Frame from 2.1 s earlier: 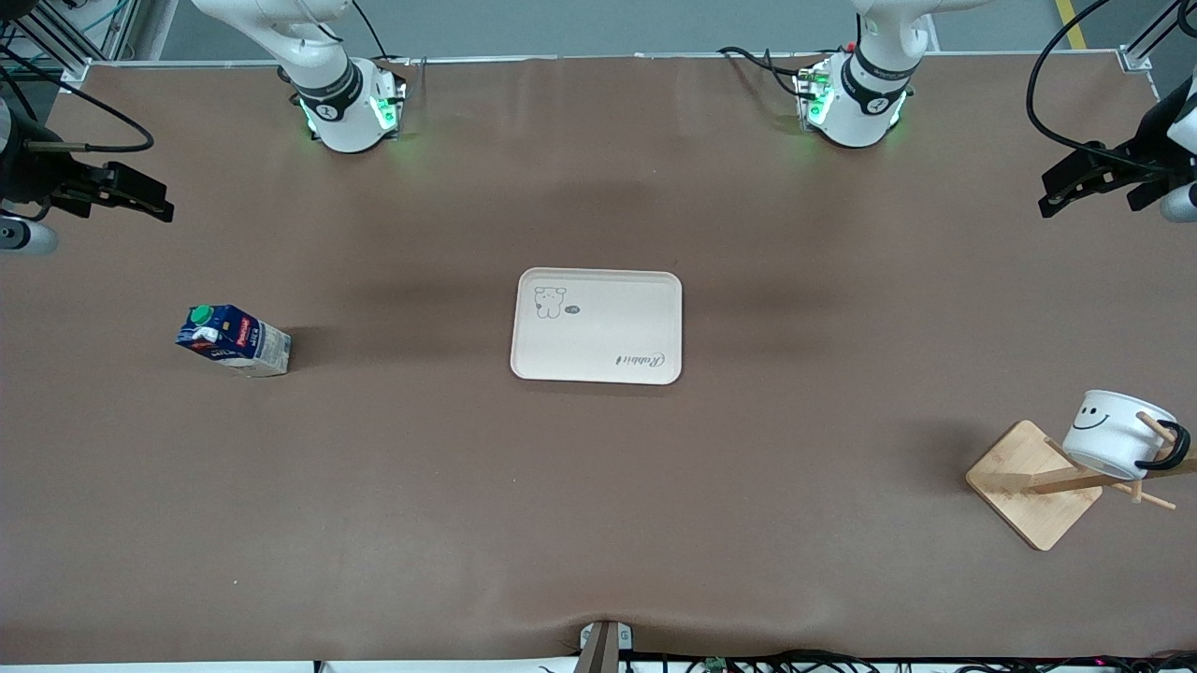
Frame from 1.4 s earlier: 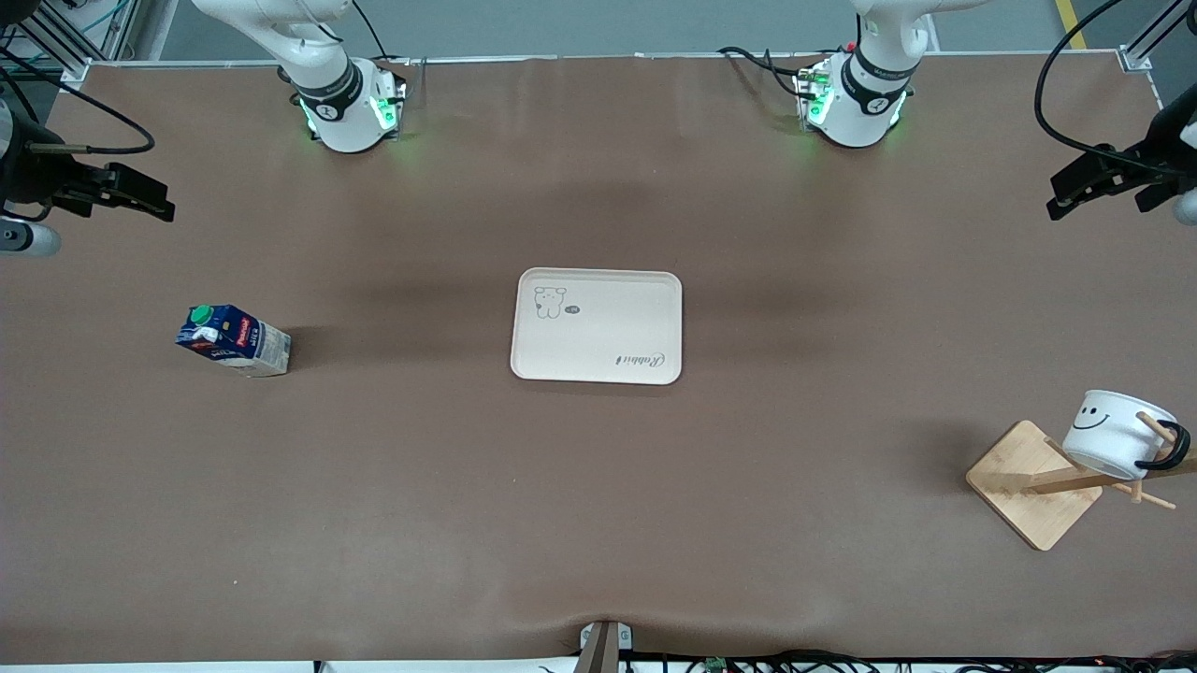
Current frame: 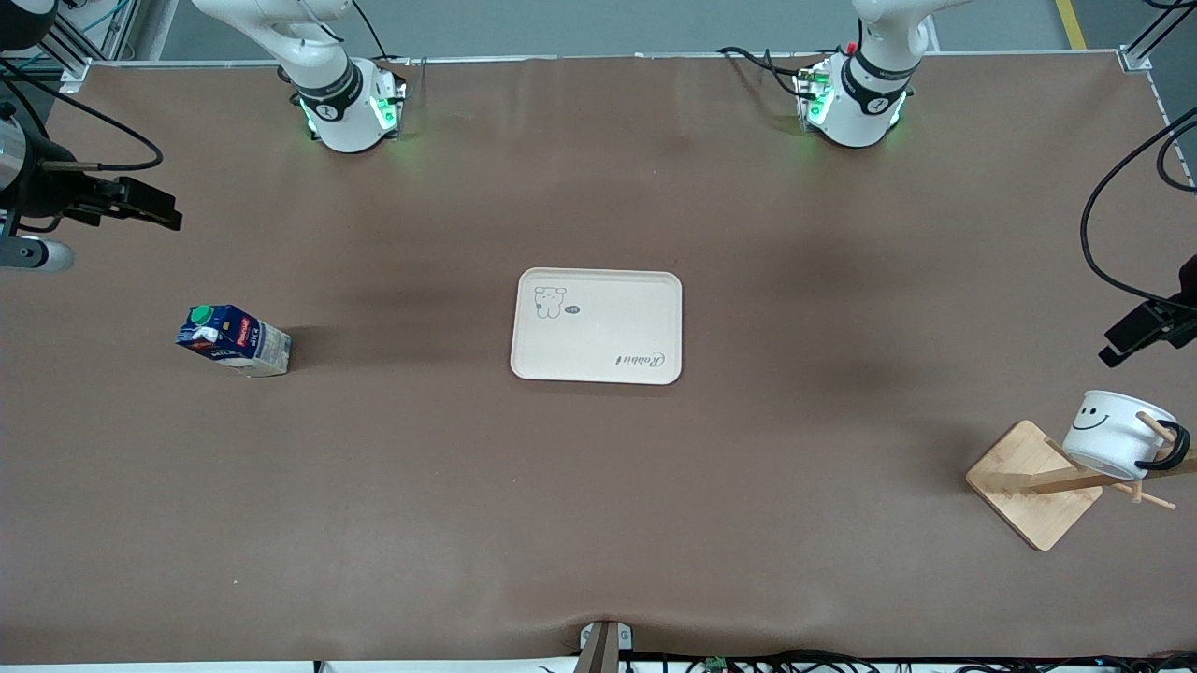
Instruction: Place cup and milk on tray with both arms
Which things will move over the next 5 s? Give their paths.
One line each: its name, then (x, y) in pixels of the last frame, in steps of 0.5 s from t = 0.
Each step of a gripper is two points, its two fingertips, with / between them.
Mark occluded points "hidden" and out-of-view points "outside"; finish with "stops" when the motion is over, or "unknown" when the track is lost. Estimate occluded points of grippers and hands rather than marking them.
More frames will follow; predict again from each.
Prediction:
white smiley mug: (1120, 434) (1120, 434) (1120, 434) (1122, 435) (1124, 438) (1126, 441) (1117, 428) (1107, 415) (1073, 382) (991, 354) (864, 325)
robot's left gripper: (1110, 362)/(1170, 344) (1097, 400)/(1153, 382) (1084, 407)/(1138, 390) (1081, 414)/(1134, 396) (1088, 426)/(1130, 411) (1095, 427)/(1117, 420) (1092, 428)/(1096, 427) (1075, 410)/(1078, 409) (1046, 374)/(1050, 373) (967, 344)/(971, 343) (835, 324)/(838, 323)

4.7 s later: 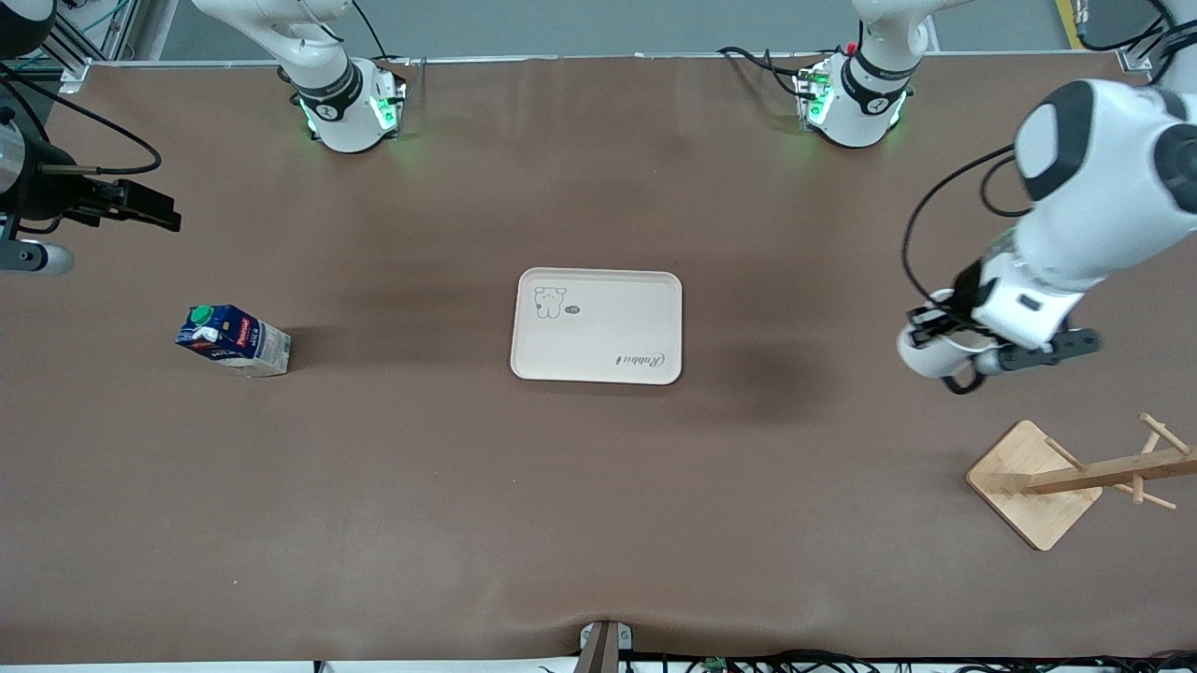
white smiley mug: (943, 344) (815, 313) (756, 293) hidden hidden hidden hidden hidden (655, 314) stops
blue and white milk carton: (236, 340) (236, 340) (236, 340) (236, 340) (236, 340) (236, 340) (236, 340) (234, 340) (261, 320) (305, 297) (432, 286)
robot's left gripper: (913, 340)/(917, 339) (784, 312)/(787, 311) (719, 297)/(721, 296) (661, 303)/(664, 302) (638, 319)/(640, 318) (631, 318)/(634, 316) (632, 321)/(637, 318) (620, 347)/(651, 324) (693, 379)/(738, 344) (821, 402)/(872, 368) (902, 401)/(960, 373)
robot's right gripper: (105, 223)/(179, 227) (108, 225)/(181, 229) (112, 232)/(184, 236) (136, 277)/(208, 280) (136, 292)/(202, 299) (151, 311)/(210, 320) (168, 324)/(225, 332) (176, 329)/(228, 334) (203, 316)/(238, 318) (263, 291)/(295, 291) (397, 271)/(430, 275)

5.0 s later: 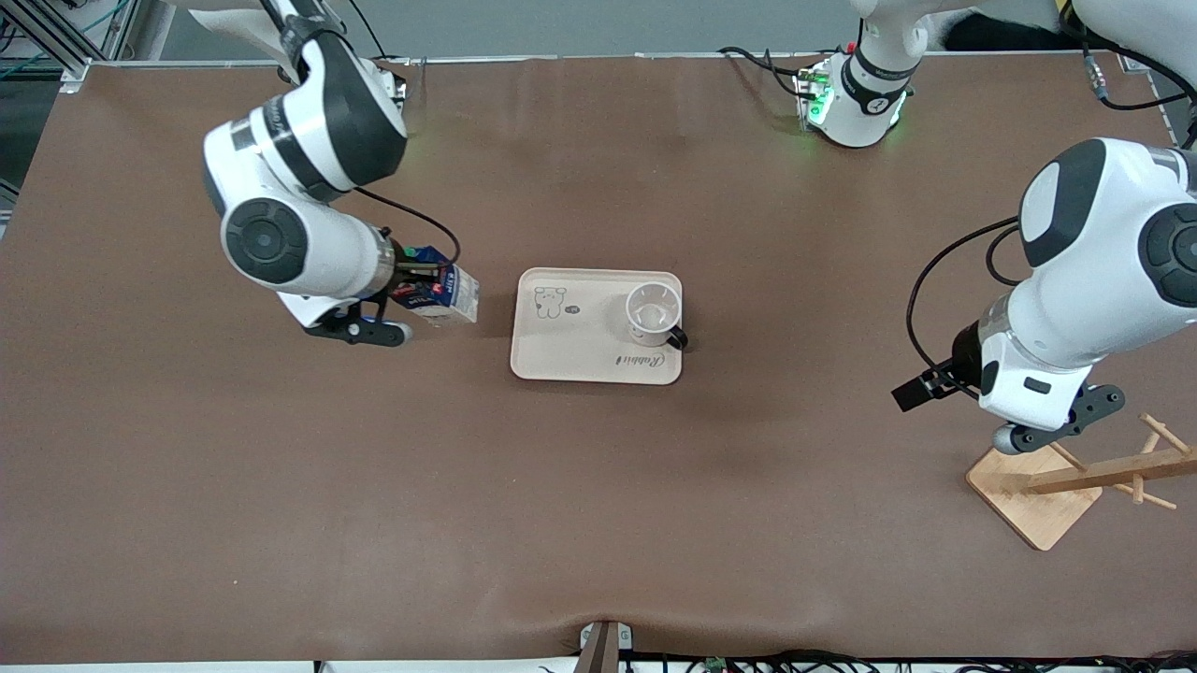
blue and white milk carton: (432, 286) (477, 296) (523, 306) (542, 310) stops
robot's left gripper: (902, 401)/(960, 373) (937, 404)/(999, 376) (1023, 390)/(1092, 361) (1071, 355)/(1145, 324) (1104, 303)/(1183, 280) (1104, 222)/(1189, 210) (1061, 209)/(1145, 201) (1005, 208)/(1088, 207) (1002, 215)/(1085, 214) stops
robot's right gripper: (397, 271)/(430, 275) (485, 286)/(516, 291) (515, 294)/(544, 299) (499, 292)/(553, 303) (458, 285)/(519, 299) (303, 262)/(372, 285) (195, 263)/(265, 272) (106, 266)/(176, 264) stops

